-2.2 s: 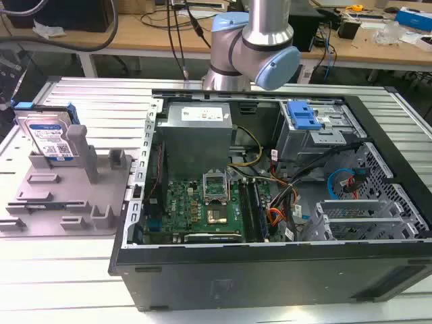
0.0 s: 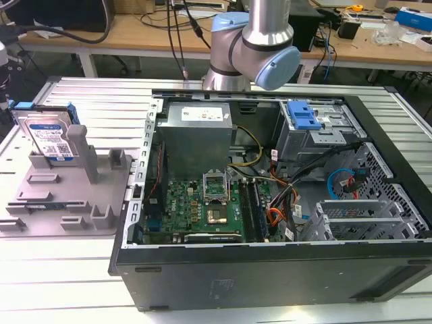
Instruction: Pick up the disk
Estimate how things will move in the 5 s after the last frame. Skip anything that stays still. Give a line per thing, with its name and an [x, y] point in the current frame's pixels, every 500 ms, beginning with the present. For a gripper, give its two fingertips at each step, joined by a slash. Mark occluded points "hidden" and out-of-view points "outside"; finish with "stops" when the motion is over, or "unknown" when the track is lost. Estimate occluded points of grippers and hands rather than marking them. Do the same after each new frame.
black two-finger gripper: [11, 122]/[0, 125] [11, 121]/[0, 125] [12, 120]/[0, 125] [13, 119]/[0, 126] [15, 118]/[0, 126] [16, 116]/[0, 126] [16, 115]/[0, 127] [16, 115]/[0, 127] [15, 114]/[0, 128] [15, 114]/[0, 128] [19, 107]/[3, 123]

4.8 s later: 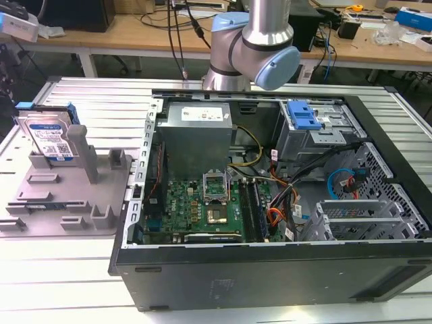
black two-finger gripper: [15, 113]/[0, 128] [24, 99]/[7, 116] [29, 89]/[10, 108] [28, 88]/[10, 107] [26, 88]/[9, 106] [27, 89]/[10, 107] [27, 90]/[10, 108] [28, 91]/[12, 110] [30, 96]/[16, 113] [32, 101]/[20, 115] [34, 105]/[23, 119]

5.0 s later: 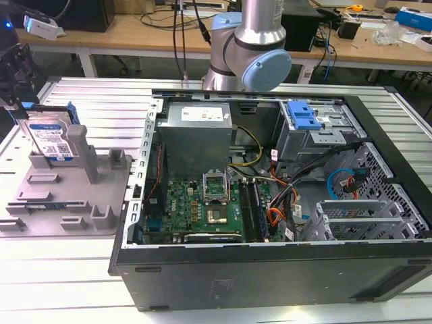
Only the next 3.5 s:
black two-finger gripper: [34, 105]/[23, 119] [36, 109]/[24, 123] [37, 111]/[25, 125] [37, 113]/[26, 127] [36, 115]/[28, 127] stops

